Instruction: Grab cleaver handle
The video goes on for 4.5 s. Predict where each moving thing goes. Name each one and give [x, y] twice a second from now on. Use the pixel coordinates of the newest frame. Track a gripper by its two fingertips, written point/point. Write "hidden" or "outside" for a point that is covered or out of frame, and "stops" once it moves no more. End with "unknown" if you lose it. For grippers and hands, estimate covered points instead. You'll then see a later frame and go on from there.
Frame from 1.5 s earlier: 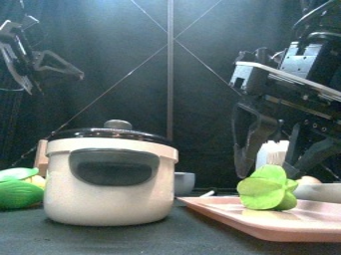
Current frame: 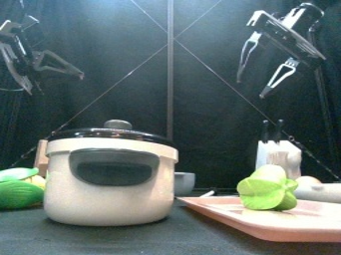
white knife block: [278, 167] [278, 167] [278, 167] [278, 167] [278, 167] [279, 167] [273, 167] [265, 168] stops
black-handled cleaver: [265, 143] [265, 143] [265, 143] [265, 143] [265, 143] [268, 143] [262, 143] [255, 143] stops
black-handled knife: [278, 141] [278, 141] [278, 141] [278, 141] [278, 141] [279, 141] [271, 141] [266, 142] stops
right gripper: [238, 82]/[261, 97] [243, 91]/[267, 101] [247, 94]/[270, 101] [248, 114]/[271, 118] [250, 127]/[274, 128] [258, 132]/[275, 132] [261, 134]/[267, 134] [256, 134]/[261, 134] stops

